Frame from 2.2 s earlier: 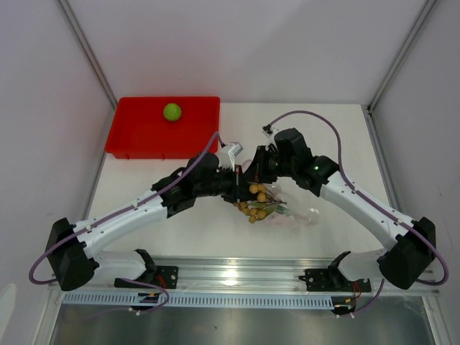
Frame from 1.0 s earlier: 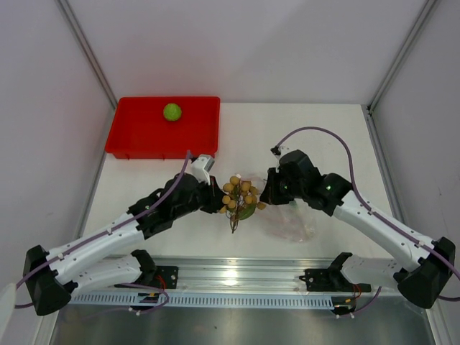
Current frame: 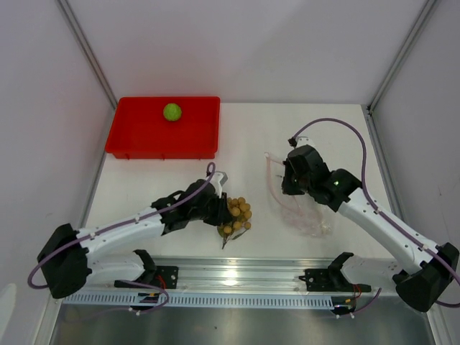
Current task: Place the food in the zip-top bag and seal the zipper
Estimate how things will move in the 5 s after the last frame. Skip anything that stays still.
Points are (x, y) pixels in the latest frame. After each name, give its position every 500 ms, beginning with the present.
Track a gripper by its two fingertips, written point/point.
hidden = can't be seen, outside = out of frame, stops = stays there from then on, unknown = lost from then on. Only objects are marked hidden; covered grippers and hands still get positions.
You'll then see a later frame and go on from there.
bunch of yellow-brown longans: (234, 218) (242, 221) (242, 221) (242, 220) (242, 219) (242, 219) (241, 219) (212, 234) (211, 246) stops
clear zip-top bag: (296, 199) (293, 201) (288, 203) (286, 203) (285, 201) (284, 195) (277, 193) (234, 201) (237, 206) stops
green onion stalk: (299, 196) (300, 198) (295, 201) (294, 202) (289, 199) (278, 191) (267, 189) (221, 204) (225, 206) stops
robot's left gripper: (226, 216)/(231, 218) (228, 199)/(249, 206) (247, 196)/(264, 201) (261, 192)/(272, 194) (269, 181)/(269, 181) (269, 177)/(269, 177) (260, 172)/(260, 172) (214, 185)/(214, 185) (194, 176)/(194, 176) (213, 186)/(227, 195) (227, 193)/(239, 199)
robot's right gripper: (283, 184)/(283, 184) (281, 185)/(281, 185) (275, 188)/(275, 188) (274, 191)/(274, 191) (286, 187)/(286, 187) (312, 184)/(312, 184) (308, 170)/(310, 170) (251, 186)/(251, 186) (241, 186)/(241, 186) (242, 184)/(242, 184) (246, 180)/(246, 180)

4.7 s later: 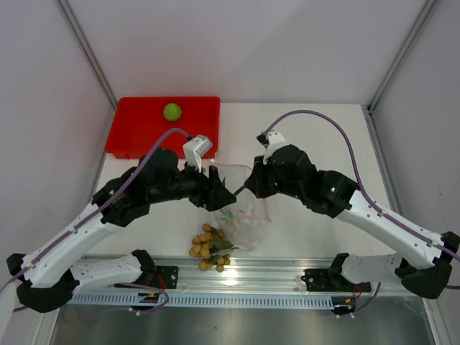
bunch of yellow-brown longans: (211, 248) (211, 248) (212, 248) (212, 248) (212, 248) (212, 249) (212, 249) (211, 249) (210, 246) (229, 231) (251, 230)
clear zip-top bag: (239, 206) (236, 201) (226, 197) (213, 188) (205, 181) (197, 183) (197, 184) (198, 185) (199, 185) (204, 180) (200, 170)
green onion stalk: (229, 206) (225, 203) (215, 201) (203, 190) (200, 179) (192, 180) (192, 182) (193, 183) (194, 183) (198, 181) (193, 172)
robot's left gripper: (221, 190)/(236, 198) (235, 196)/(236, 197) (222, 181)/(222, 181) (204, 171)/(204, 171) (192, 166)/(192, 166) (186, 168)/(186, 168) (185, 173)/(185, 173) (186, 174)/(186, 174) (187, 176)/(187, 176) (187, 177)/(187, 177) (187, 167)/(187, 167)
robot's right gripper: (245, 184)/(245, 184) (249, 177)/(249, 177) (257, 172)/(258, 172) (246, 186)/(262, 180) (257, 215)/(272, 209) (249, 237)/(260, 236) (239, 237)/(246, 236) (232, 245)/(237, 244) (229, 244)/(230, 244) (251, 222)/(251, 222) (269, 231)/(269, 231)

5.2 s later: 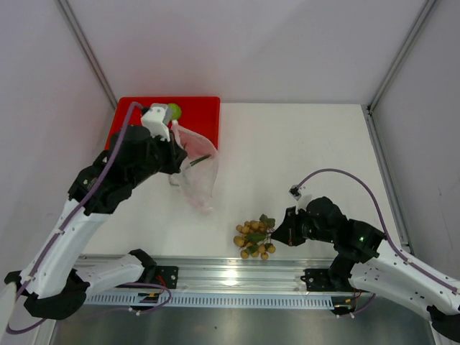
bunch of yellow-brown longans: (254, 237) (254, 204) (259, 175) (243, 184) (241, 189) (248, 186) (256, 180) (258, 176) (258, 176) (251, 192) (248, 199)
clear zip-top bag: (194, 166) (215, 182) (227, 212) (232, 206) (232, 201) (229, 197) (236, 198) (239, 197) (241, 194) (242, 197) (238, 199)
green onion stalk: (187, 167) (216, 183) (232, 213) hidden (215, 205) (212, 204) (219, 207) (221, 205) (223, 201) (228, 201) (224, 198)
robot's left gripper: (185, 152)/(185, 152) (209, 161)/(209, 161) (224, 177)/(224, 177) (233, 176)/(233, 176) (234, 176)/(234, 176) (234, 177)/(234, 177) (239, 181)/(239, 181) (239, 178)/(239, 178) (244, 173)/(244, 173) (250, 176)/(250, 176) (250, 180)/(250, 180)
robot's right gripper: (272, 236)/(272, 236) (277, 206)/(277, 206) (288, 180)/(288, 180) (262, 186)/(262, 186) (273, 194)/(273, 194) (277, 197)/(277, 197) (282, 177)/(282, 177) (279, 175)/(279, 175) (283, 174)/(283, 174) (254, 189)/(254, 189) (252, 202)/(252, 202)

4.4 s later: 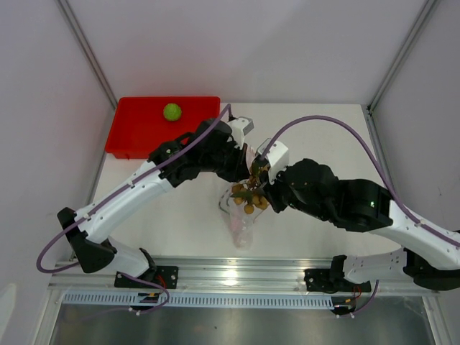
bunch of yellow-brown longans: (252, 191) (248, 198) (245, 205) (248, 206) (251, 206) (260, 207) (269, 208) (270, 206) (272, 205) (270, 211) (267, 216)
clear zip-top bag: (243, 197) (239, 199) (235, 201) (238, 202) (241, 202) (256, 205) (274, 207) (273, 203) (271, 198) (268, 203) (265, 209)
green onion stalk: (229, 201) (225, 199) (221, 196) (222, 198) (224, 201) (244, 199) (268, 195) (270, 191) (273, 188) (267, 193) (262, 198)
robot's left gripper: (249, 175)/(249, 175) (250, 180)/(250, 180) (253, 181)/(253, 181) (254, 182)/(254, 182) (256, 182)/(256, 182) (256, 183)/(256, 183) (259, 186)/(259, 186) (256, 186)/(256, 186) (215, 143)/(238, 148) (173, 113)/(198, 109) (164, 91)/(187, 98)
robot's right gripper: (257, 187)/(257, 187) (253, 202)/(253, 202) (248, 198)/(259, 191) (274, 198)/(282, 195) (264, 204)/(264, 204) (274, 181)/(274, 181) (283, 184)/(283, 184) (286, 185)/(286, 185) (284, 178)/(284, 178) (280, 182)/(280, 182) (271, 194)/(271, 194)

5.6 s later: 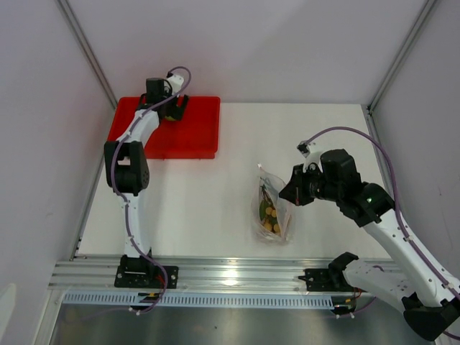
green round fruit: (172, 112) (172, 112) (172, 112) (172, 112) hidden hidden hidden hidden hidden (215, 123) (236, 158)
clear zip-top bag: (272, 206) (274, 208) (273, 208) (273, 208) (271, 208) (271, 208) (271, 208) (271, 208) (272, 203) (272, 199) (270, 197)
green onion stalk: (266, 198) (267, 201) (267, 201) (267, 201) (265, 201) (265, 201) (265, 201) (266, 201) (266, 197) (268, 191) (266, 187)
robot's left gripper: (162, 104)/(181, 113) (162, 104)/(180, 113) (162, 108)/(178, 117) (164, 107)/(179, 120) (164, 103)/(176, 116) (164, 107)/(175, 119) (163, 107)/(173, 118) (164, 109)/(174, 119) (164, 103)/(178, 111) (196, 113)/(212, 120) (224, 147)/(234, 161)
robot's right gripper: (280, 194)/(280, 194) (283, 195)/(283, 195) (282, 195)/(282, 195) (282, 194)/(282, 194) (280, 195)/(280, 195) (280, 194)/(280, 194) (280, 194)/(280, 194) (281, 193)/(281, 193) (281, 191)/(281, 191) (283, 185)/(283, 185) (278, 182)/(278, 182)

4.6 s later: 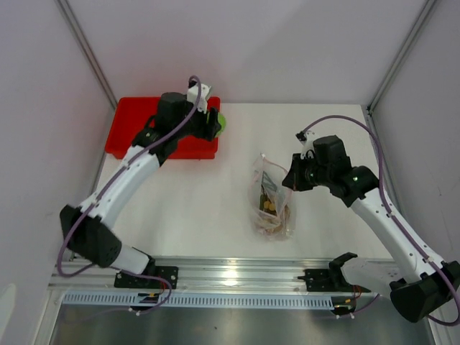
green round fruit: (215, 123) (240, 164) (263, 189) (264, 202) (264, 209) (263, 208) (263, 208) (261, 207) (259, 206) (251, 210) (234, 218)
bunch of yellow-brown longans: (272, 207) (272, 206) (272, 211) (275, 210) (277, 210) (278, 211) (279, 211) (277, 210) (274, 209) (263, 216) (241, 228)
clear zip-top bag: (272, 198) (270, 196) (270, 198) (272, 198) (274, 197) (274, 196) (274, 197) (272, 195) (268, 195) (256, 201) (237, 213)
green onion stalk: (268, 190) (266, 187) (267, 188) (270, 187) (273, 187) (275, 186) (275, 188) (273, 188) (270, 188) (262, 193) (249, 201)
robot's left gripper: (203, 118)/(219, 126) (232, 155)/(242, 169) (254, 182)/(264, 193) (235, 173)/(255, 189) (235, 175)/(255, 190) (250, 184)/(268, 197) (258, 183)/(275, 196) (250, 186)/(273, 199) (254, 189)/(262, 194) (247, 192)/(247, 192) (232, 204)/(232, 204)
robot's right gripper: (283, 182)/(283, 182) (276, 183)/(276, 183) (273, 184)/(273, 184) (275, 183)/(275, 183) (273, 177)/(273, 177) (270, 173)/(270, 173) (262, 173)/(262, 173) (262, 171)/(262, 171) (260, 169)/(263, 170) (271, 168)/(284, 171) (273, 181)/(281, 175)

